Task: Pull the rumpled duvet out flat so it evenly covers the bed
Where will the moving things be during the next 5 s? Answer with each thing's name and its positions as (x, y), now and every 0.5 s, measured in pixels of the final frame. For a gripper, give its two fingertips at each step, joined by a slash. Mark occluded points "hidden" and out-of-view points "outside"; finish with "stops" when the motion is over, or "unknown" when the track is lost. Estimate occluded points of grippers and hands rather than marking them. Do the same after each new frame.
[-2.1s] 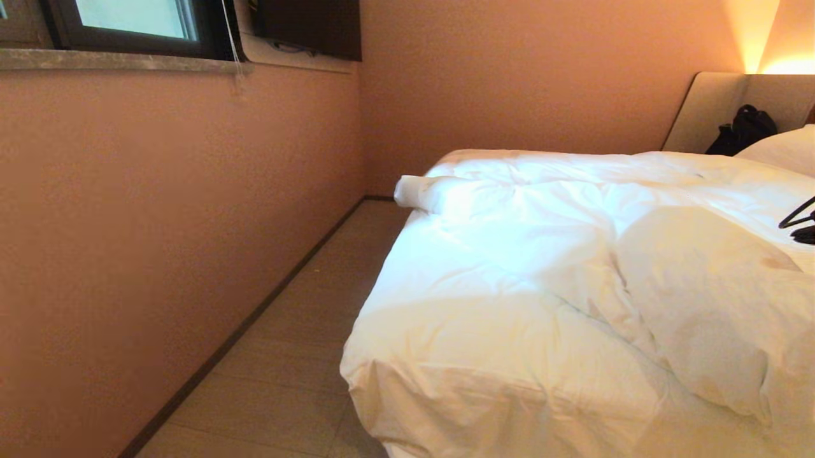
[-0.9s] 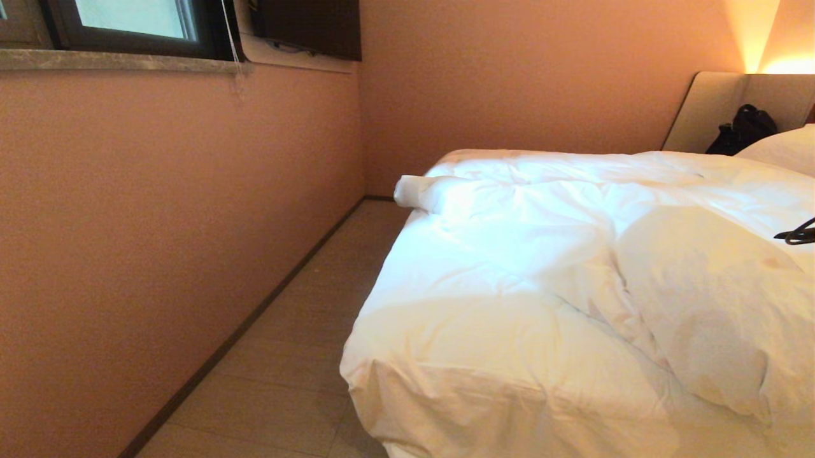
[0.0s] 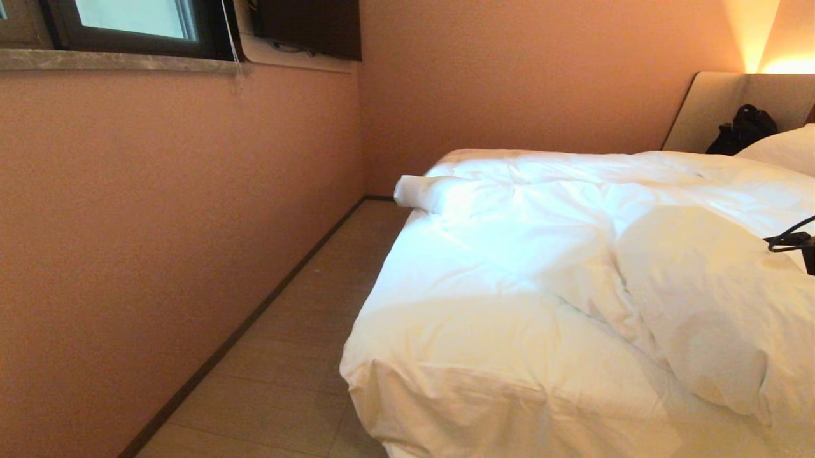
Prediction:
white duvet: (672, 254) (672, 254) (672, 254) (672, 255) (667, 259) (661, 263) (654, 269) (647, 275) (643, 279) stops
robot's right gripper: (755, 232)/(771, 280) (722, 237)/(742, 283) (737, 245)/(743, 259) (750, 227)/(750, 228) (727, 194)/(727, 194) (673, 182)/(673, 183) (632, 221)/(633, 221) (620, 296)/(620, 296) (633, 306)/(634, 305) (622, 307)/(643, 305) (639, 295)/(670, 291)

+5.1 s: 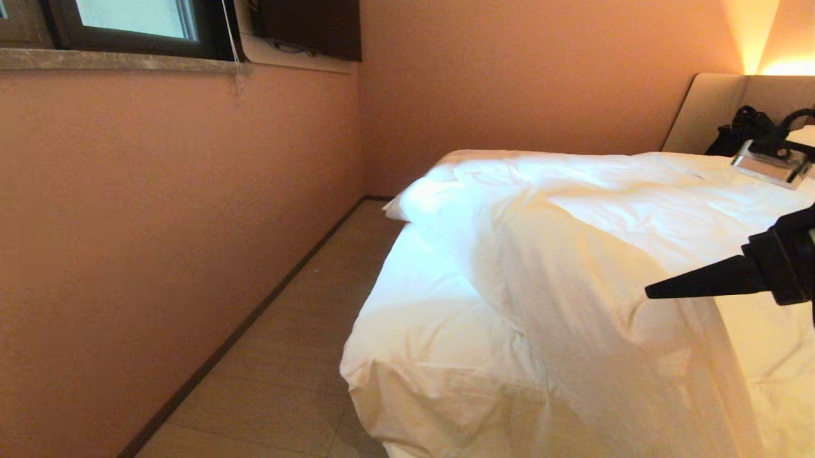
white duvet: (641, 282) (630, 292) (616, 302) stops
robot's right gripper: (648, 290)/(682, 286) (674, 274)/(731, 269) (646, 258)/(681, 265) (611, 260)/(612, 260) (577, 273)/(584, 277) (572, 259)/(600, 276) (571, 247)/(606, 266) (599, 220)/(640, 244) (666, 212)/(726, 234) (796, 247)/outside outside

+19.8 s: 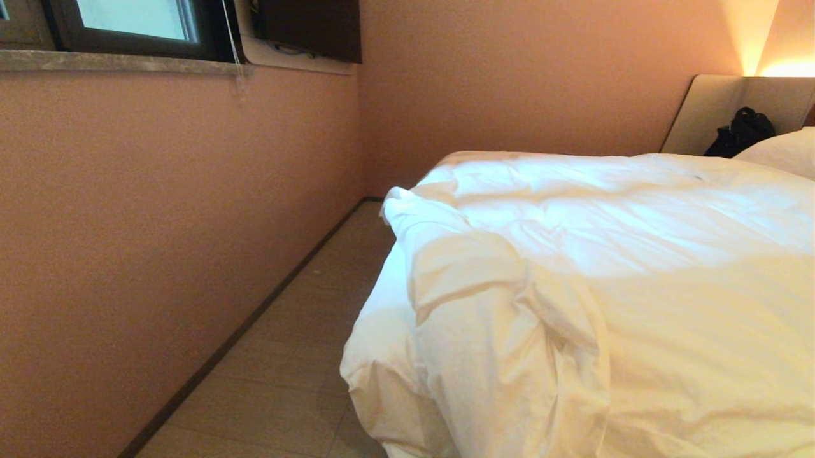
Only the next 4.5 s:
robot's left gripper: outside outside outside outside outside (147, 223)/(149, 223) (288, 228)/(289, 228) (392, 281)/(394, 282) (425, 290)/(427, 290) (474, 307)/(476, 308)

